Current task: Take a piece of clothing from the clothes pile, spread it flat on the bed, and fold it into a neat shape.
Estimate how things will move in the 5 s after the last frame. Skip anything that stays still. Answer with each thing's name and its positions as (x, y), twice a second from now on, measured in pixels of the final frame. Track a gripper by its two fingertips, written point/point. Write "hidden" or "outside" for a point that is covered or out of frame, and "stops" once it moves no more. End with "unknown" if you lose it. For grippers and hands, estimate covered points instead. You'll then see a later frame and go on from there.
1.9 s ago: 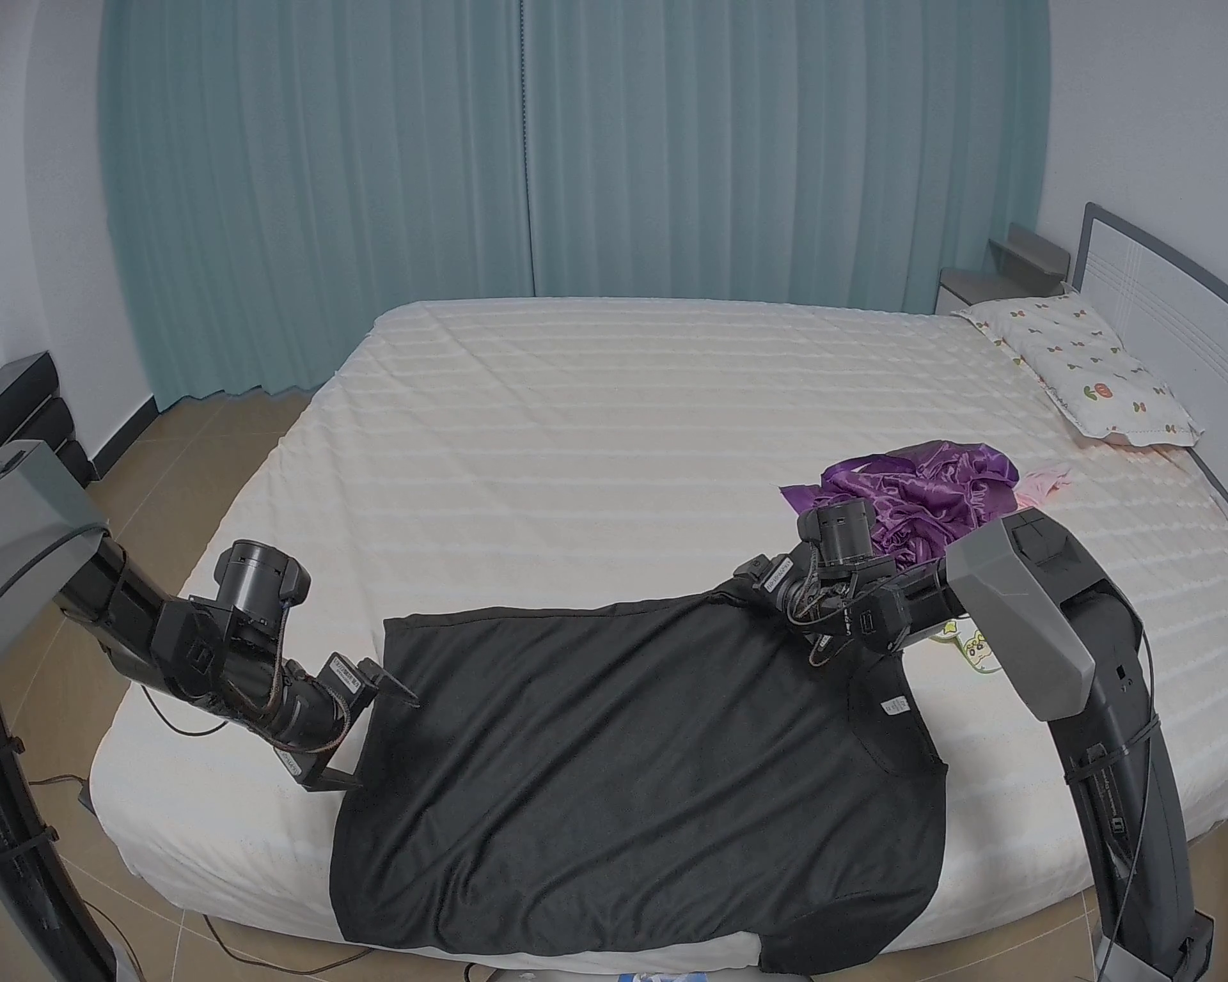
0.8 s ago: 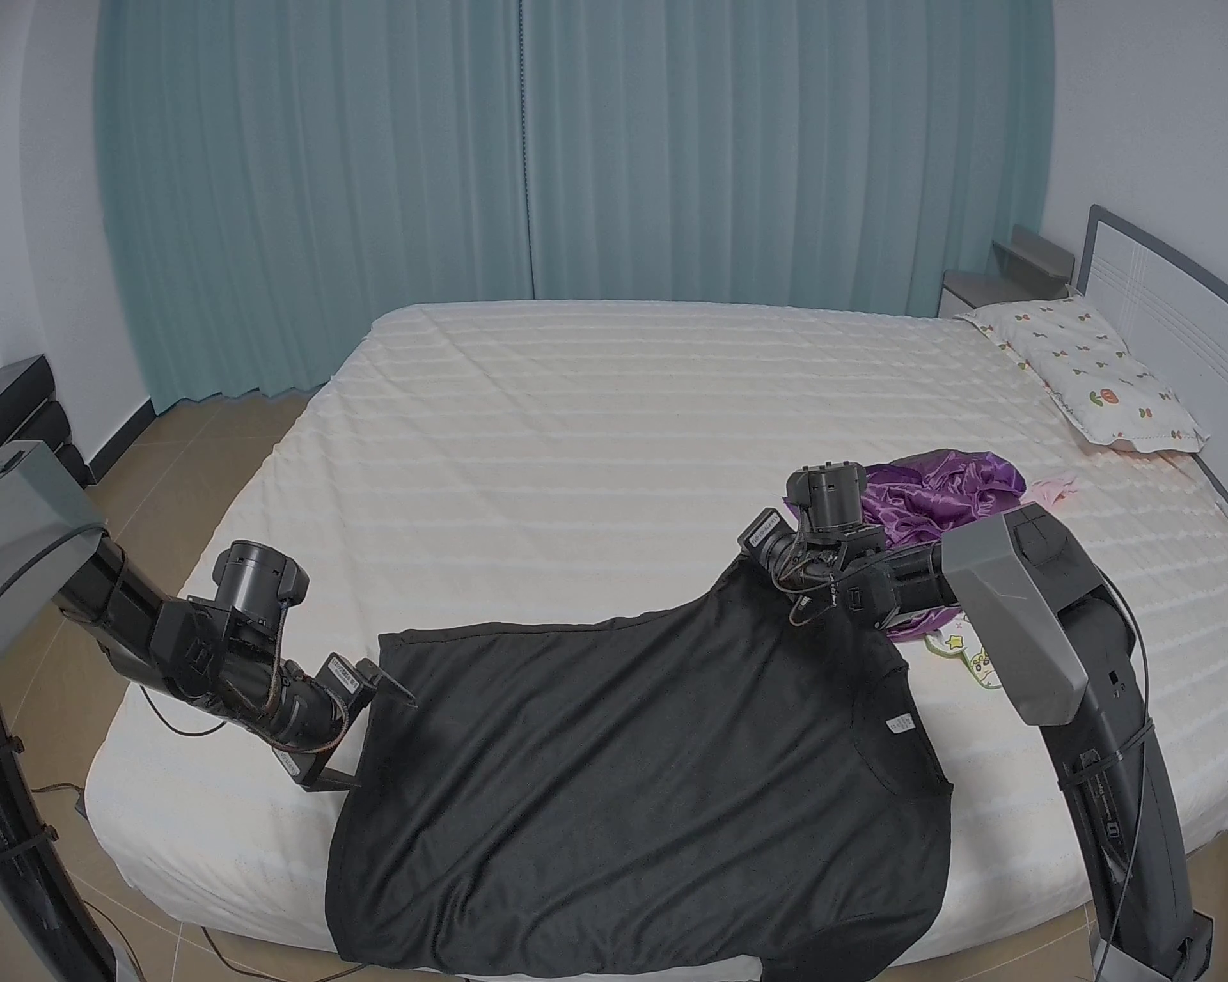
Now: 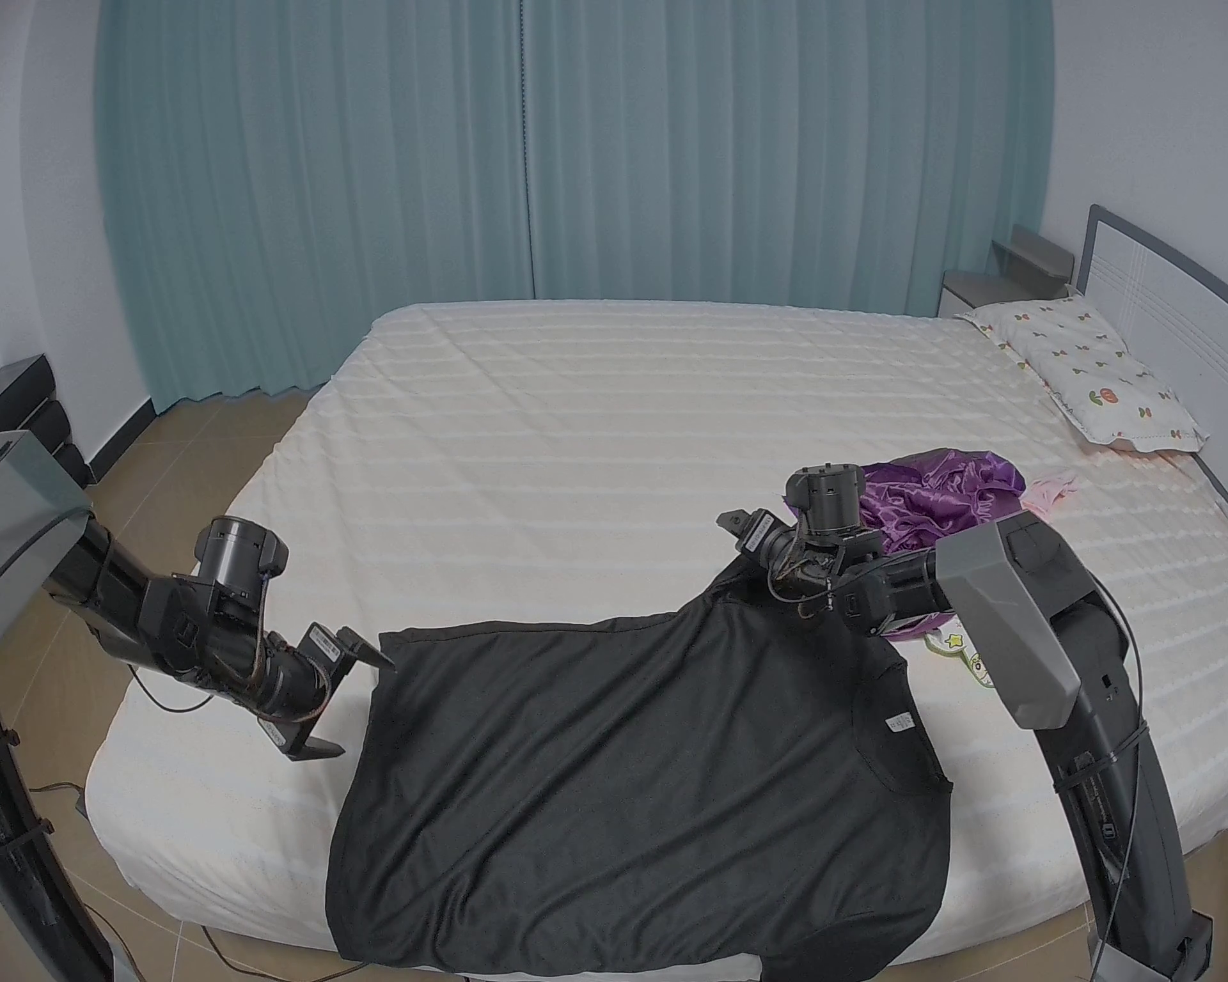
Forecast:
black T-shirt: (652, 788) (652, 788) (652, 788) (652, 788) (652, 788) (649, 785) (638, 777) (625, 771) (624, 772) (624, 767) (625, 756)
robot's left gripper: (343, 738)/(392, 658) (334, 633)/(385, 560) (351, 637)/(407, 584) (372, 630)/(428, 582) (399, 640)/(422, 623) (384, 593)/(388, 590) (370, 556)/(374, 552) (352, 537)/(356, 533) (359, 548)/(363, 545) (360, 554)/(364, 551) (360, 532)/(364, 529)
robot's right gripper: (732, 515)/(788, 557) (753, 499)/(811, 543) (782, 568)/(842, 611) (789, 573)/(849, 617) (789, 577)/(849, 621) (791, 577)/(850, 622) (799, 554)/(855, 600) (804, 564)/(860, 609) (810, 598)/(870, 627) (804, 599)/(828, 608) (850, 555)/(852, 557)

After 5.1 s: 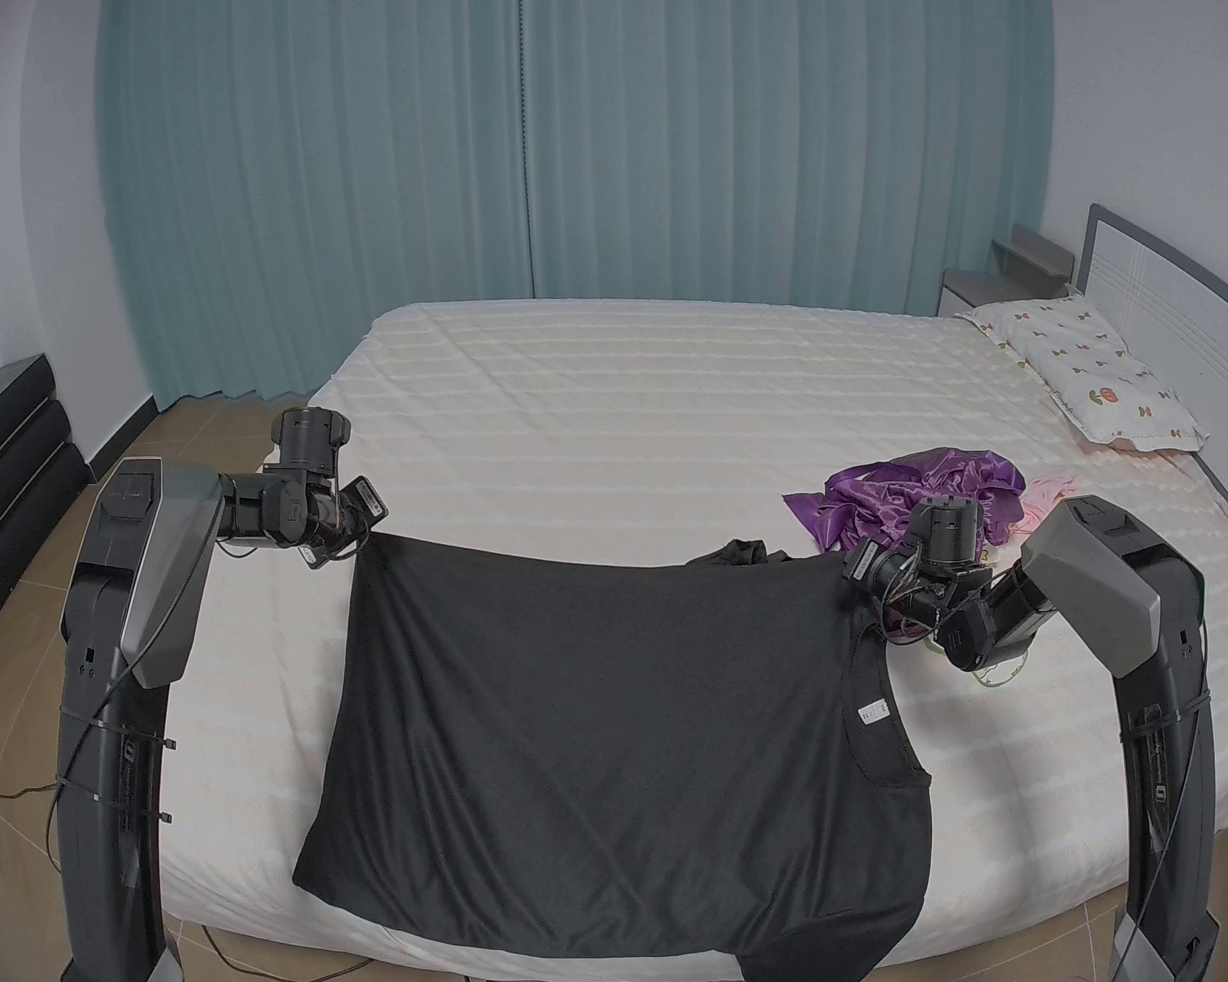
black T-shirt: (626, 754) (626, 751) (626, 748) (626, 750) (626, 753) (626, 747) (628, 730) (630, 714) (630, 704) stops
robot's left gripper: (359, 524)/(363, 521) (359, 504)/(363, 500) (367, 549)/(382, 538) (349, 592)/(405, 550) (328, 625)/(383, 573) (309, 738)/(362, 682) (297, 787)/(350, 733) (302, 798)/(360, 749) (329, 794)/(332, 792) (318, 819)/(322, 817) (315, 829)/(319, 827)
robot's right gripper: (855, 551)/(858, 552) (859, 540)/(862, 541) (847, 564)/(849, 566) (819, 549)/(873, 580) (839, 556)/(895, 594) (860, 611)/(916, 654) (865, 668)/(921, 710) (867, 676)/(923, 718) (868, 704)/(929, 737) (862, 780)/(928, 791) (859, 775)/(903, 782)

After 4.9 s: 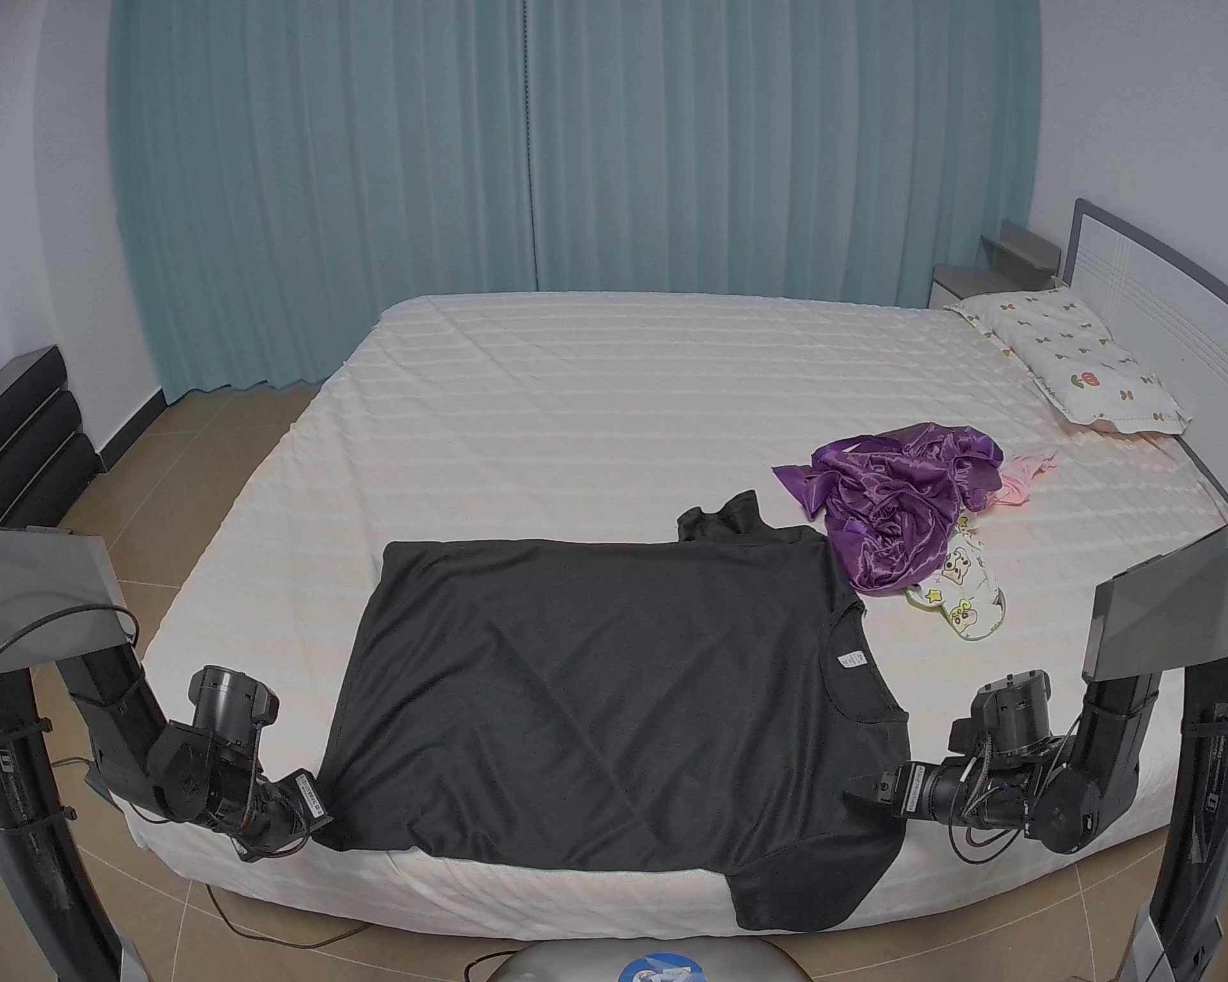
black T-shirt: (626, 704) (623, 697) (622, 694) (622, 694) (622, 694) (622, 694) (625, 692) (630, 684) (631, 701) (631, 722) (630, 734)
robot's left gripper: (315, 829)/(319, 827) (310, 829)/(314, 827) (318, 820)/(322, 818) (324, 819)/(327, 817) (323, 816)/(327, 814) (323, 816)/(327, 814) (309, 794)/(313, 792) (283, 769)/(286, 766) (258, 795)/(262, 794) (246, 835)/(251, 835) (241, 862)/(246, 862)
robot's right gripper: (852, 778)/(915, 788) (885, 714)/(889, 715) (853, 682)/(897, 696) (864, 729)/(923, 744) (834, 779)/(896, 783) (855, 785)/(874, 786) (899, 776)/(902, 777) (933, 763)/(936, 763) (946, 806)/(949, 806) (963, 829)/(966, 828) (964, 836)/(967, 835)

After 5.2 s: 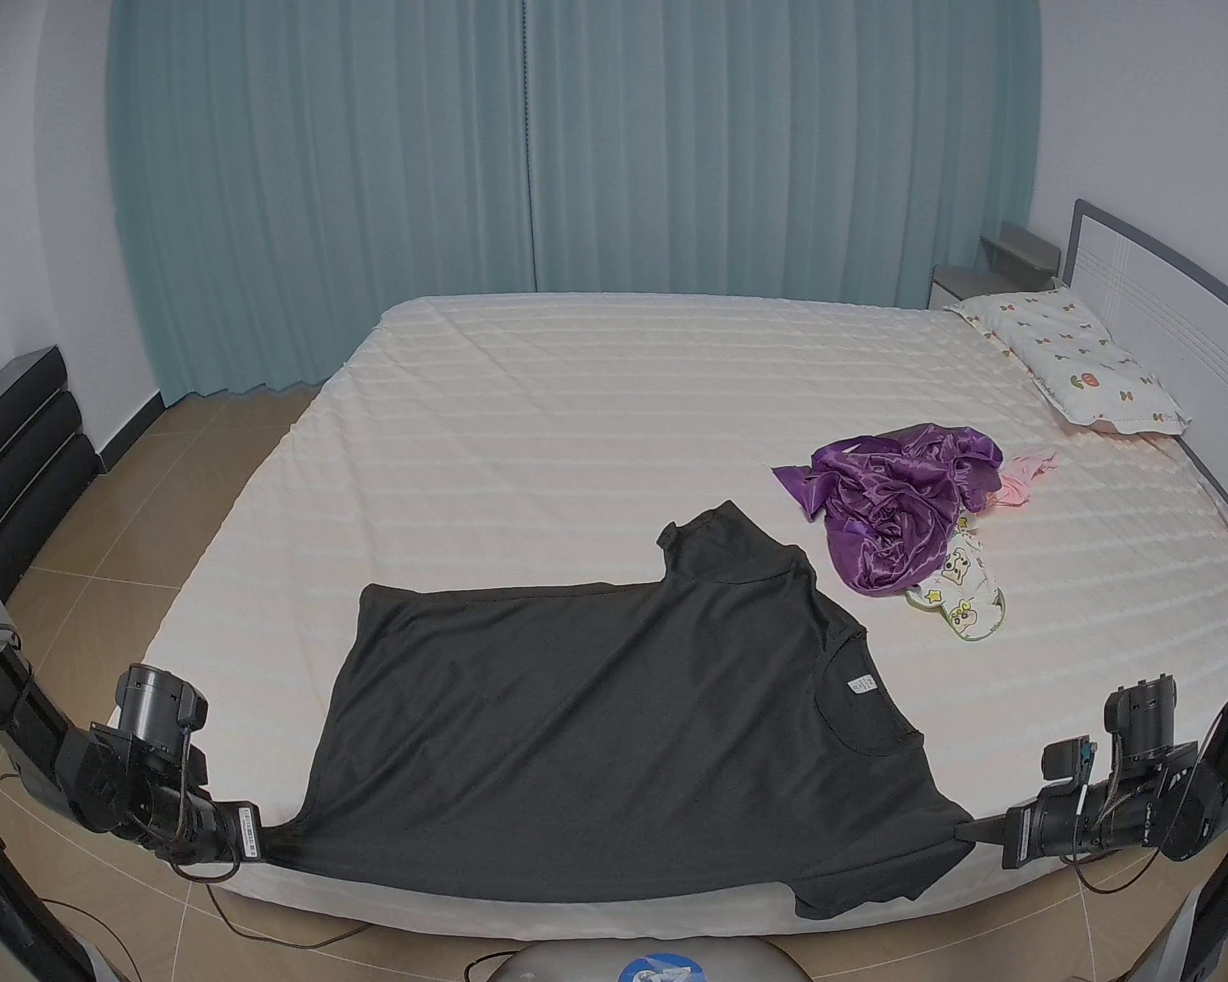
black T-shirt: (629, 738) (628, 707) (624, 701) (624, 703) (629, 718) (628, 710) stops
robot's left gripper: (243, 838)/(248, 838) (254, 752)/(258, 751) (275, 717)/(279, 716) (269, 748)/(274, 747) (251, 804)/(255, 804) (255, 767)/(260, 766) (282, 729)/(286, 729) (302, 717)/(306, 716) (314, 720)/(318, 719) (281, 730)/(354, 707) (283, 738)/(345, 692)
robot's right gripper: (961, 818)/(964, 817) (949, 734)/(952, 733) (923, 715)/(926, 714) (931, 739)/(933, 738) (955, 788)/(958, 787) (940, 765)/(942, 764) (913, 730)/(916, 730) (895, 723)/(898, 723) (883, 730)/(888, 730) (857, 700)/(909, 714) (863, 702)/(912, 725)

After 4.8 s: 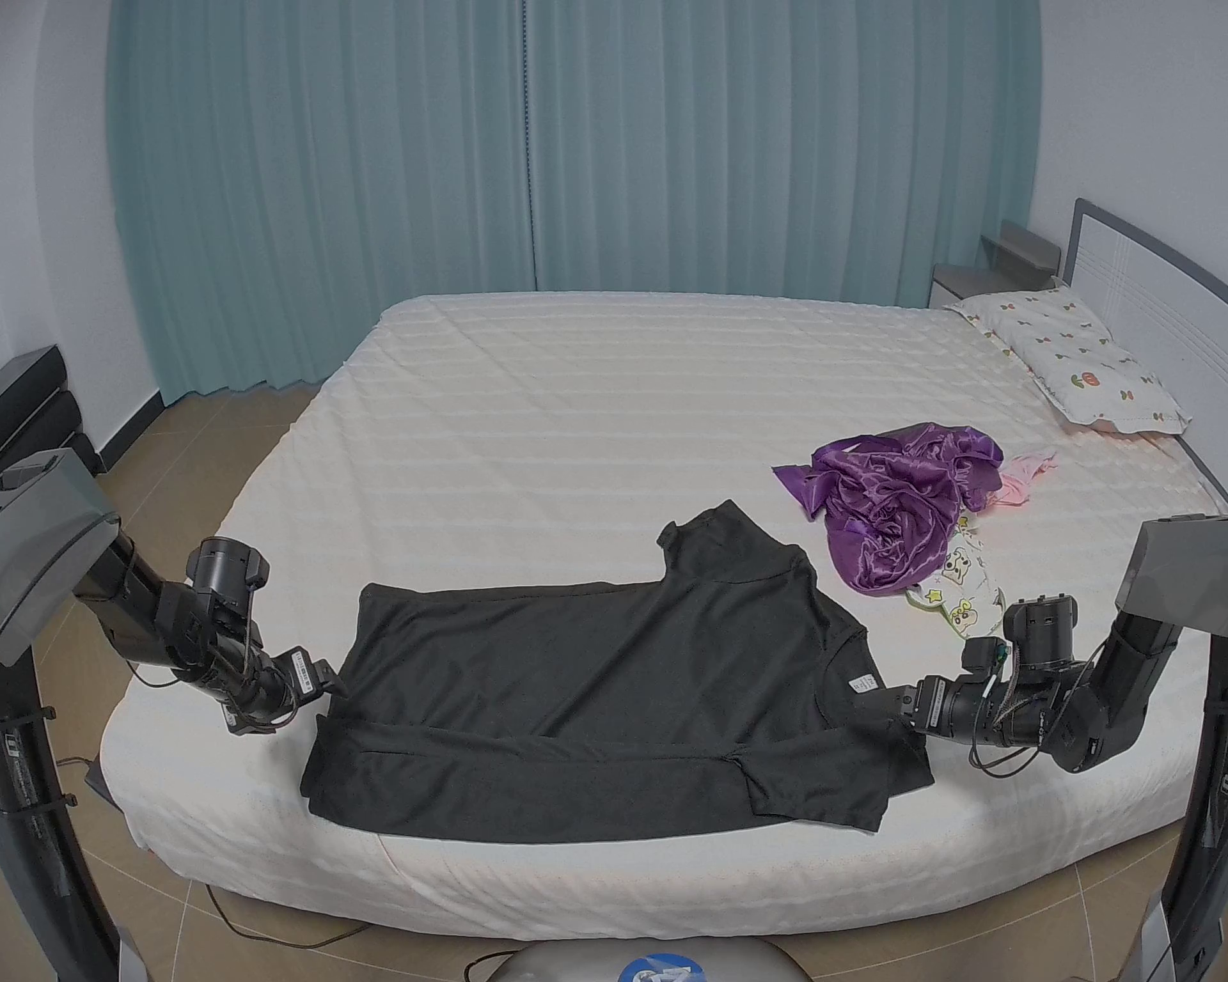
robot's left gripper: (275, 728)/(343, 692) (281, 747)/(340, 698) (281, 756)/(340, 707) (281, 759)/(340, 711) (280, 760)/(339, 712) (279, 761)/(338, 713) (278, 763)/(336, 714) (276, 762)/(334, 714) (275, 766)/(334, 720) (274, 764)/(332, 717) (275, 755)/(331, 704)
robot's right gripper: (861, 696)/(912, 713) (860, 699)/(908, 729) (850, 703)/(898, 732) (867, 721)/(870, 722) (873, 696)/(875, 697) (873, 675)/(875, 676) (876, 673)/(878, 675) (855, 653)/(902, 691) (866, 642)/(911, 686) (861, 648)/(905, 692) (852, 650)/(898, 693)

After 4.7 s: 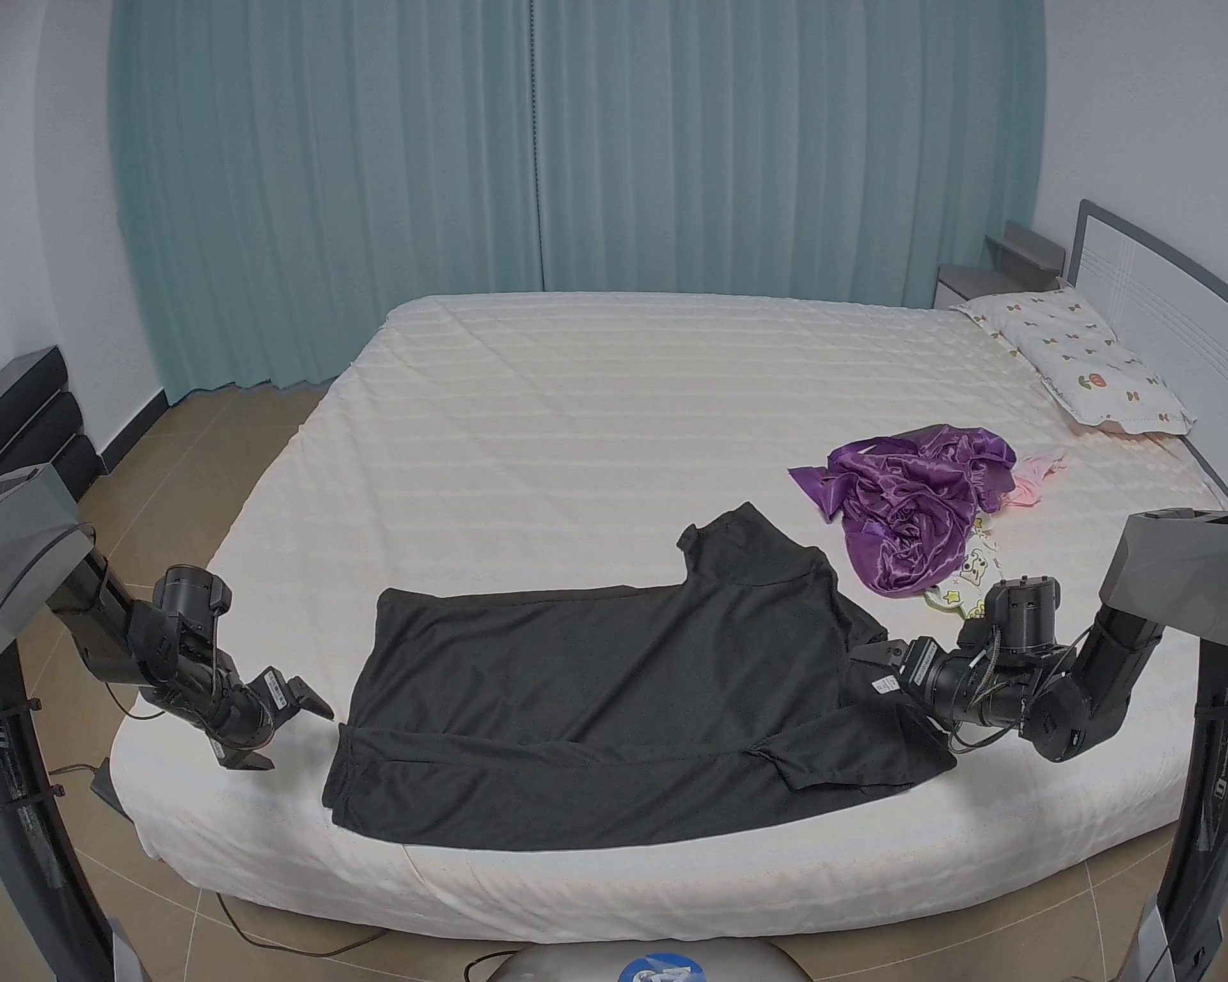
black T-shirt: (641, 706) (641, 728) (641, 746) stops
robot's left gripper: (274, 761)/(331, 713) (275, 749)/(330, 697) (281, 679)/(331, 619) (329, 623)/(385, 578) (359, 624)/(416, 589) (372, 631)/(415, 607) (377, 623)/(380, 621) (371, 614)/(375, 611) stops
robot's right gripper: (857, 649)/(902, 692) (852, 650)/(898, 693) (850, 648)/(897, 691) (848, 654)/(895, 696) (845, 665)/(895, 703) (837, 655)/(888, 691) (830, 623)/(885, 657) (806, 581)/(868, 599) (784, 559)/(846, 575) (775, 566)/(837, 582) (811, 571)/(817, 572)

